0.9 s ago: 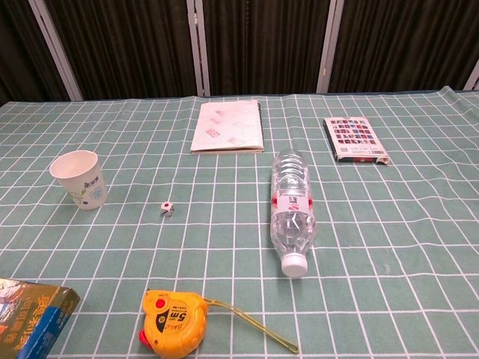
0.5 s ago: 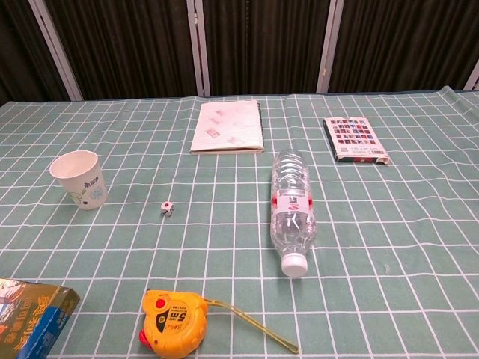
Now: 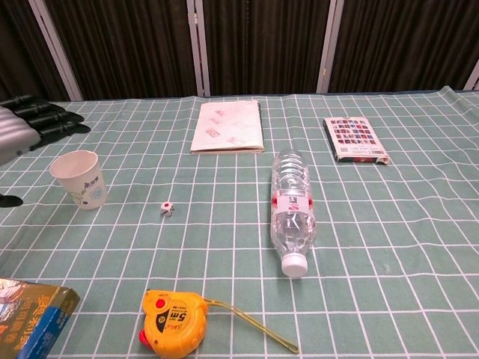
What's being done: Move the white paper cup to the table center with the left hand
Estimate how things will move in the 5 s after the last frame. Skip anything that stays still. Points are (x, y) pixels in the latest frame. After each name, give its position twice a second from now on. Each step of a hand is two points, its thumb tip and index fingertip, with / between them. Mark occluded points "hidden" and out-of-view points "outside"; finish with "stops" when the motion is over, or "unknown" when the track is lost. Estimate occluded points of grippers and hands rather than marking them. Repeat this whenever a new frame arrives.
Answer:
white paper cup: (81, 179) (81, 179) (81, 178) (83, 169) (76, 169) (74, 174) (79, 172) (76, 176) (76, 176) (76, 174) (97, 140)
left robot hand: (22, 202)/(91, 129) (46, 198)/(121, 146) (65, 195)/(117, 163) (74, 186)/(98, 154) (72, 182)/(80, 152) (60, 188)/(78, 133) (53, 194)/(97, 123) (57, 198)/(116, 144) (67, 202)/(112, 164) (72, 200)/(106, 166) (106, 149)/(113, 109)

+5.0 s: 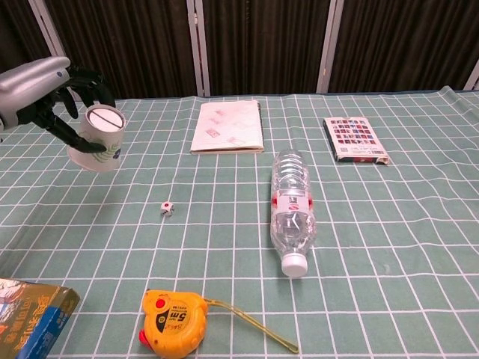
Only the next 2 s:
white paper cup: (97, 140) (133, 155) (159, 185) (170, 197) (170, 197)
left robot hand: (106, 149)/(113, 109) (132, 154)/(132, 117) (154, 178)/(155, 129) (115, 152)/(110, 80) outside

